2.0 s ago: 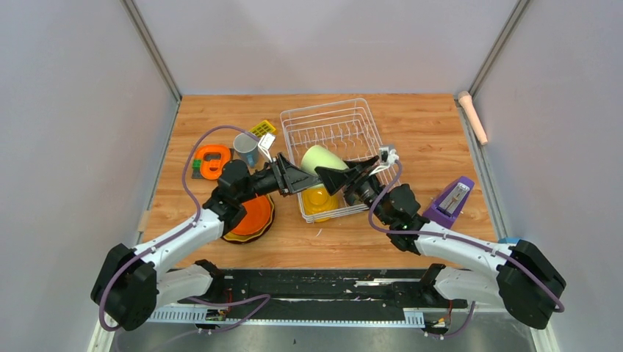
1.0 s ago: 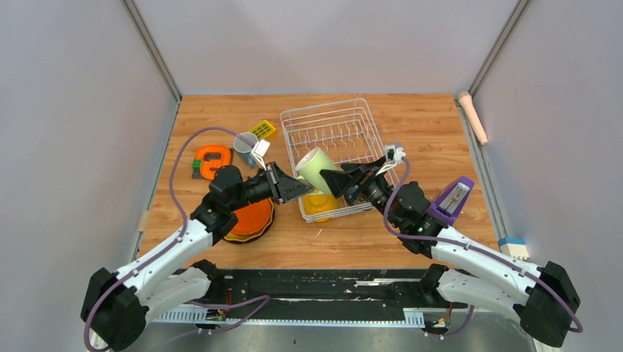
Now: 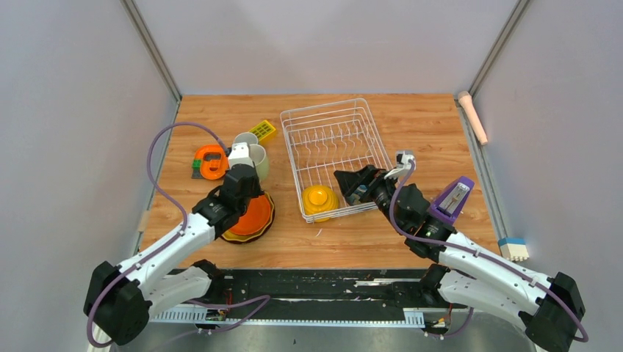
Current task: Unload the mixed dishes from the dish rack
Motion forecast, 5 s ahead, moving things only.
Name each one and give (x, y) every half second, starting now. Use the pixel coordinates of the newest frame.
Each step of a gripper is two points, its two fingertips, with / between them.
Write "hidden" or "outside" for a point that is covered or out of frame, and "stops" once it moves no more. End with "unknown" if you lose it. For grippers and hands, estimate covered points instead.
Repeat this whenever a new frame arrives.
light green mug: (256, 162) (266, 159) (270, 161) stops
robot's left gripper: (254, 177)/(257, 177) (263, 174)/(266, 174) (266, 176)/(270, 176) (268, 176)/(271, 176) (268, 177)/(275, 176) (257, 181)/(282, 178) (248, 185)/(274, 181) (238, 191)/(265, 187) stops
robot's right gripper: (336, 172)/(358, 173) (340, 173)/(362, 175) (339, 175)/(362, 177) (339, 176)/(362, 178) (335, 178)/(358, 182) (333, 185)/(355, 189) (316, 179)/(343, 185) (310, 193)/(336, 197) (305, 198)/(328, 200) (311, 202)/(328, 202) (311, 200)/(328, 200)

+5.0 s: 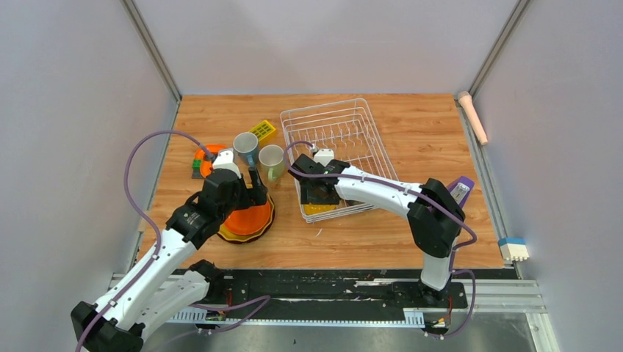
robot's left gripper: (238, 192)/(265, 188) (238, 192)/(265, 188) (238, 192)/(265, 188) (238, 193)/(265, 189) (241, 194)/(267, 191) (251, 190)/(276, 189) stops
robot's right gripper: (311, 199)/(328, 200) (311, 193)/(332, 194) (311, 187)/(331, 189) (311, 185)/(329, 187) (320, 184)/(336, 186) (323, 176)/(338, 179) (307, 186)/(330, 185) (310, 191)/(329, 189) (311, 191)/(328, 190) (313, 186)/(322, 185) (307, 189)/(327, 186)

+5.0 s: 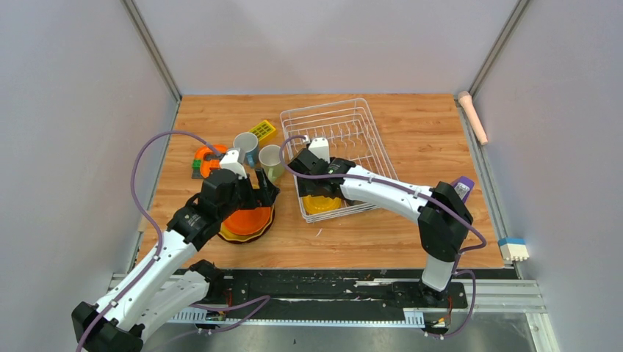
yellow bowl: (322, 199) (323, 199) (324, 198) (328, 194) (331, 182) (315, 176) (306, 181) (295, 186) (274, 206) (274, 229) (279, 240)
robot's left gripper: (253, 191)/(278, 189) (252, 191)/(277, 189) (252, 191)/(277, 189) (252, 191)/(277, 189) (263, 187)/(285, 187) (291, 184)/(305, 188) (305, 184)/(307, 185) (300, 188)/(300, 188) (282, 208)/(282, 208) (280, 234)/(280, 234) (289, 245)/(289, 245)
robot's right gripper: (307, 188)/(327, 186) (313, 193)/(335, 191) (317, 194)/(334, 192) (322, 185)/(339, 185) (330, 175)/(347, 177) (320, 174)/(334, 175) (312, 179)/(325, 179) (313, 177)/(335, 180) (327, 174)/(351, 180) (333, 174)/(358, 181) (337, 179)/(363, 187)

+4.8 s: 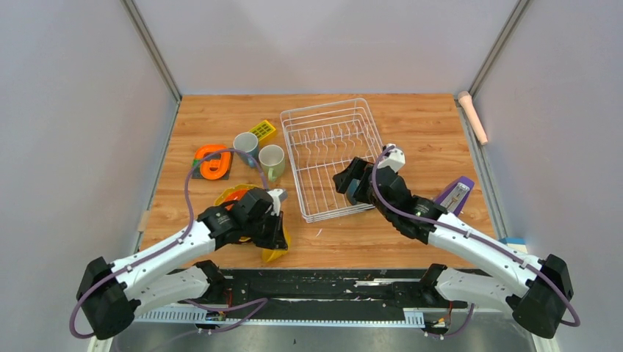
yellow bowl: (275, 240) (283, 240) (291, 240) stops
robot's left gripper: (285, 246)/(285, 246) (292, 243)/(298, 244) (289, 239)/(312, 245) (293, 236)/(316, 243) (304, 201)/(329, 207) (322, 196)/(347, 198) (332, 200)/(355, 197) (340, 194)/(361, 190) (341, 193)/(363, 188) stops
robot's right gripper: (335, 177)/(361, 184) (338, 178)/(364, 186) (334, 181)/(361, 186) (336, 177)/(364, 181) (365, 163)/(391, 171) (384, 167)/(407, 175) (374, 181)/(400, 187) (375, 183)/(394, 188) (388, 185)/(394, 188) (382, 180)/(403, 189) (372, 183)/(394, 192)

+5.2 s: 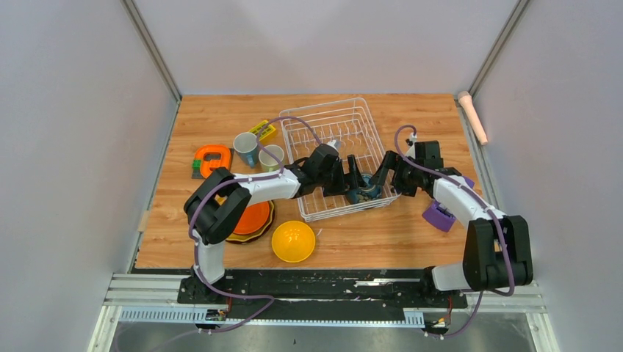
dark blue bowl with grey interior: (365, 189) (366, 189) (369, 188) (371, 188) (377, 185) (380, 184) (384, 181) (390, 179) (381, 183) (361, 192) (346, 217)
robot's left gripper: (345, 192)/(367, 187) (346, 191)/(367, 186) (351, 192)/(370, 185) (358, 193)/(373, 184) (368, 186)/(380, 178) (374, 184)/(381, 179) (386, 177)/(387, 176) (392, 173)/(392, 173) (385, 183)/(385, 183) (354, 210)/(354, 210) (327, 237)/(327, 237)
robot's right gripper: (371, 181)/(391, 189) (378, 179)/(389, 185) (382, 180)/(391, 186) (383, 179)/(394, 187) (386, 173)/(406, 188) (398, 164)/(419, 180) (404, 168)/(425, 183) (404, 168)/(426, 184) (410, 168)/(432, 184) (391, 172)/(411, 182) (373, 193)/(390, 199)

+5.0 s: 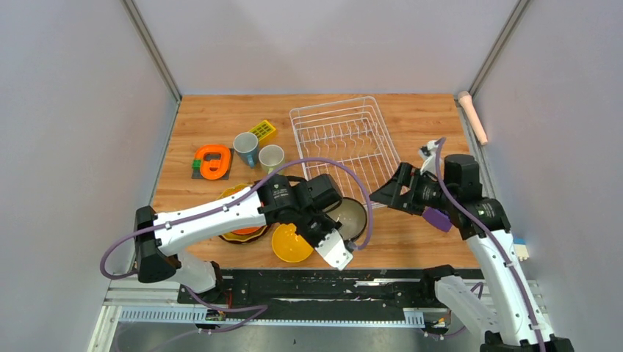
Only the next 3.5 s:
dark blue bowl with grey interior: (346, 219) (346, 221) (350, 222) (353, 234) (348, 253) (346, 246) stops
robot's left gripper: (326, 238)/(326, 238) (326, 237)/(326, 237) (349, 214)/(329, 240) (329, 183)/(338, 224) (246, 191)/(279, 190) (219, 198)/(249, 190) stops
robot's right gripper: (370, 197)/(387, 203) (357, 229)/(364, 230) (362, 227)/(364, 227) (369, 241)/(371, 241) (366, 256)/(368, 256) (356, 248)/(367, 249) (343, 233)/(371, 236) (362, 214)/(389, 221)

